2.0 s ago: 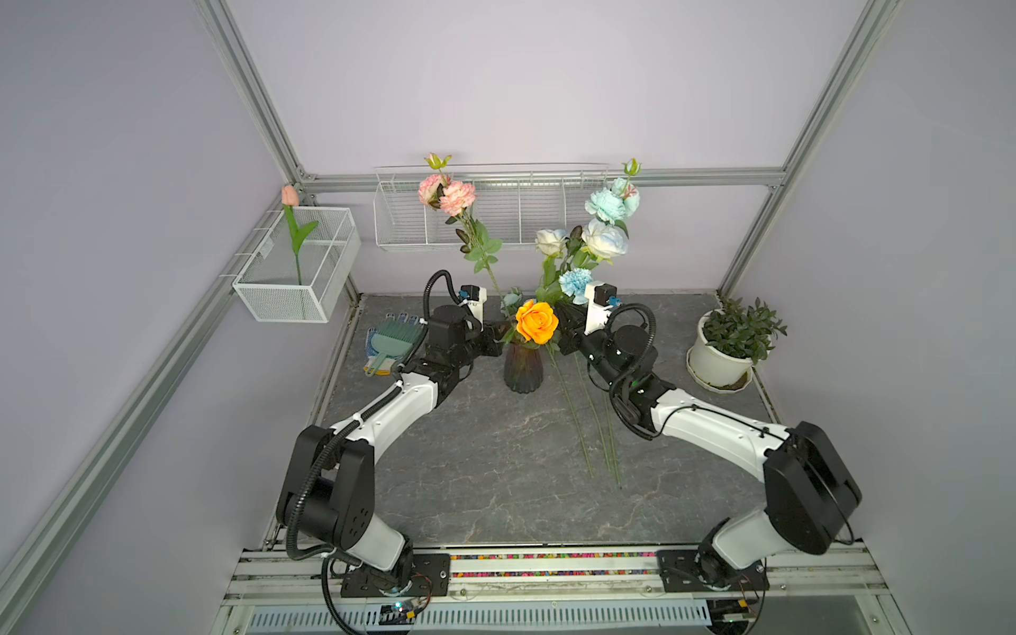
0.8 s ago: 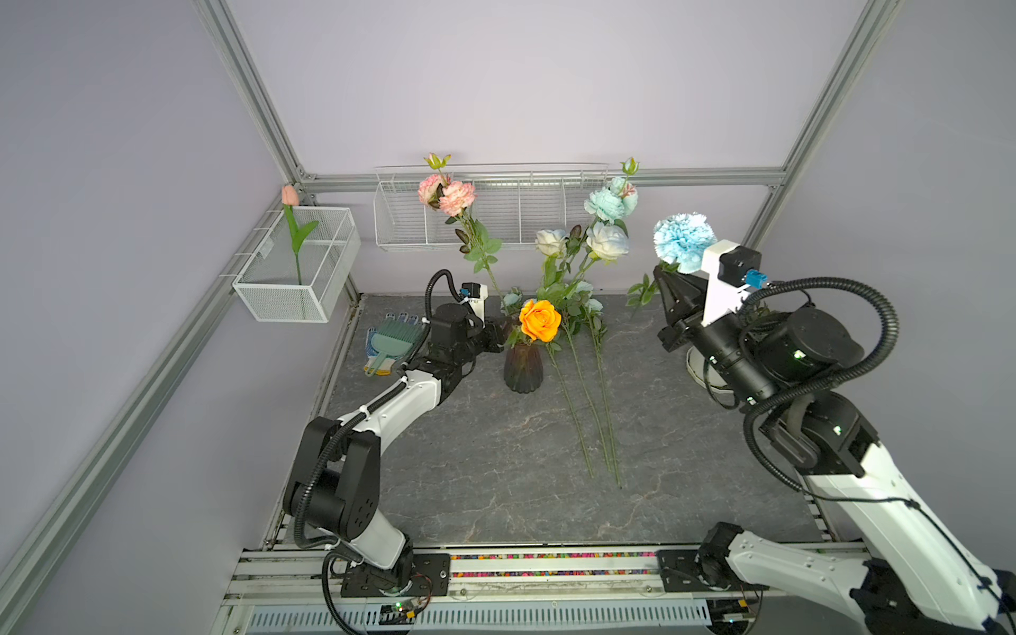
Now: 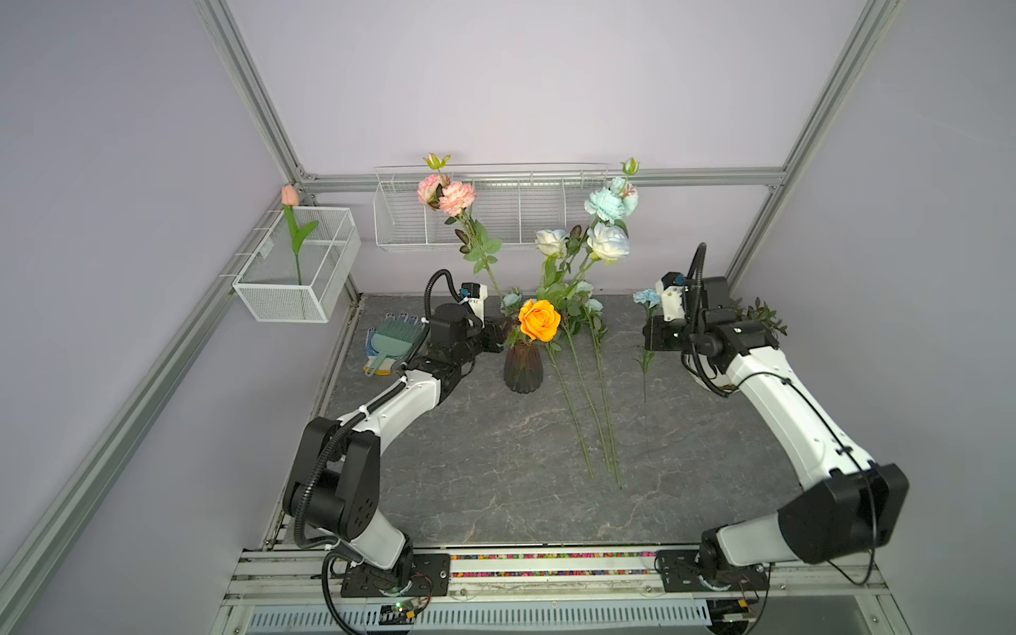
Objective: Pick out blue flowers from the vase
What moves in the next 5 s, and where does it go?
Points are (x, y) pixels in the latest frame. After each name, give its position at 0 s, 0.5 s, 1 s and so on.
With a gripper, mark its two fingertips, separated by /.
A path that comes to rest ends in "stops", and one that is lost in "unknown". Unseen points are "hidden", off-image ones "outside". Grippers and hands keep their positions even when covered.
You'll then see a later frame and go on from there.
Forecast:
light blue carnation: (646, 335) (627, 343) (614, 354) (611, 362) stops
large white rose: (589, 265) (589, 265) (589, 265) (589, 265) (589, 265) (581, 270) (567, 278) (539, 312) (561, 318) (571, 319) (572, 319)
robot's right gripper: (644, 331)/(646, 331) (620, 326)/(622, 327) (611, 340)/(613, 341) (603, 339)/(612, 342) (613, 315)/(632, 318) (585, 308)/(602, 309) (556, 295)/(571, 293) (525, 298)/(538, 294) (556, 292)/(572, 291) (560, 276)/(575, 276) (557, 280)/(571, 281)

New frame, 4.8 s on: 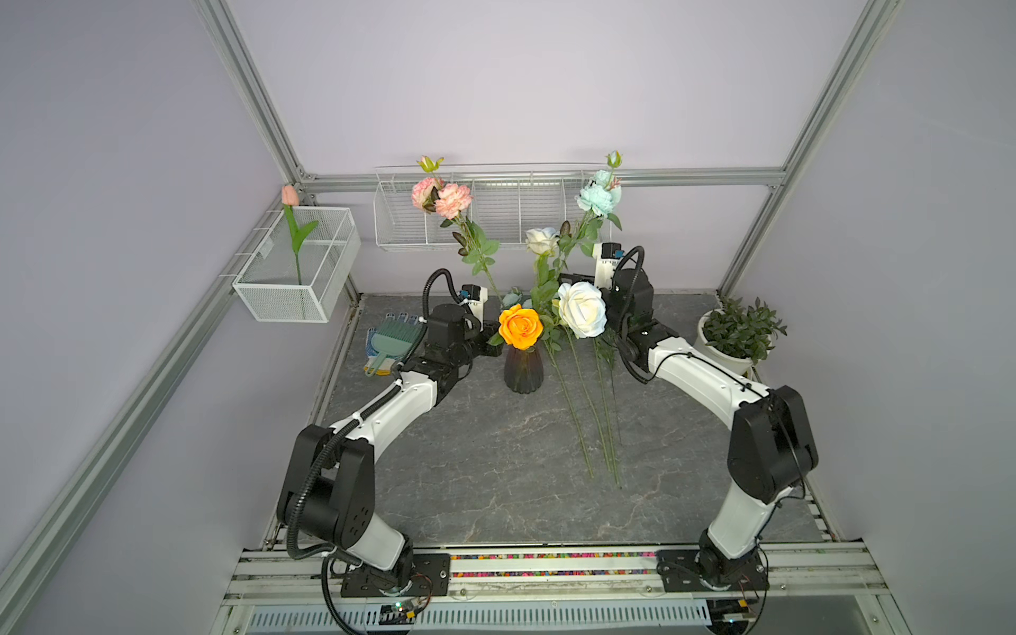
long-stemmed turquoise peony: (581, 237) (577, 234) (577, 235) (583, 239) (592, 216) (620, 176) (669, 144) (681, 195) (676, 295) (659, 326) (643, 338)
small cream rose: (540, 270) (538, 270) (538, 270) (547, 270) (546, 274) (559, 284) (577, 289) stops
robot's right gripper: (557, 276)/(571, 277) (555, 276)/(569, 277) (549, 277)/(563, 277) (545, 282)/(549, 282) (554, 266)/(556, 266) (569, 235)/(571, 235) (621, 204)/(623, 203) (658, 245)/(661, 245) (663, 334)/(665, 334) (647, 354)/(648, 354) (637, 352)/(638, 352)

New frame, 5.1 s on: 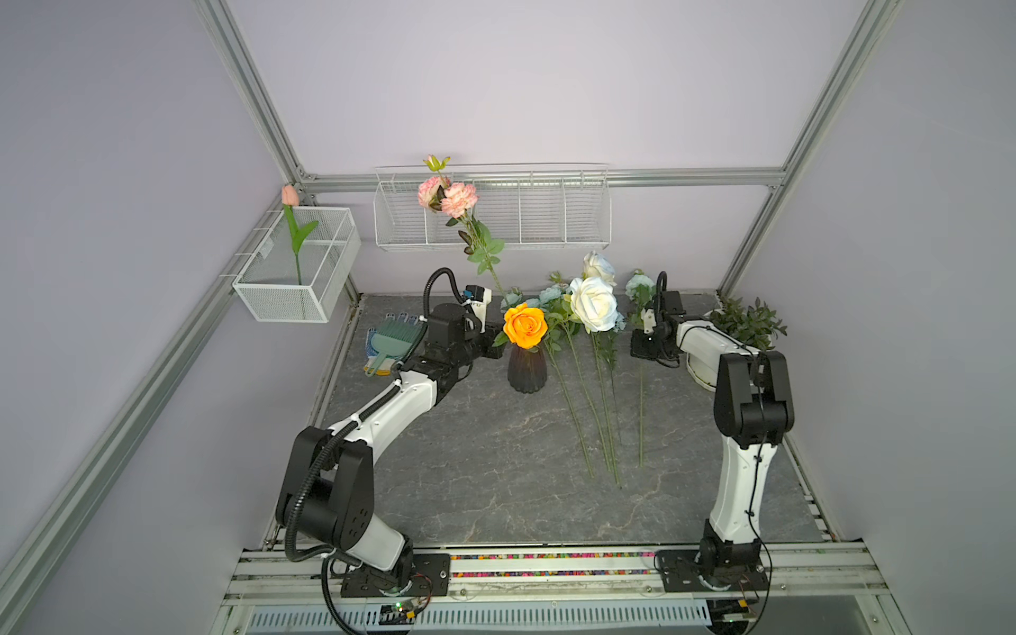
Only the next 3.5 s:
robot's left gripper: (505, 326)/(513, 327) (504, 328)/(512, 329) (504, 328)/(513, 329) (502, 324)/(516, 327) (437, 306)/(479, 311) (358, 379)/(399, 363) (367, 389)/(406, 375) (376, 383)/(415, 373)
robot's right gripper: (635, 352)/(637, 352) (631, 347)/(633, 347) (629, 345)/(646, 347) (649, 317)/(679, 319) (668, 352)/(707, 351) (666, 390)/(703, 390) (662, 384)/(697, 385) (665, 378)/(700, 380)

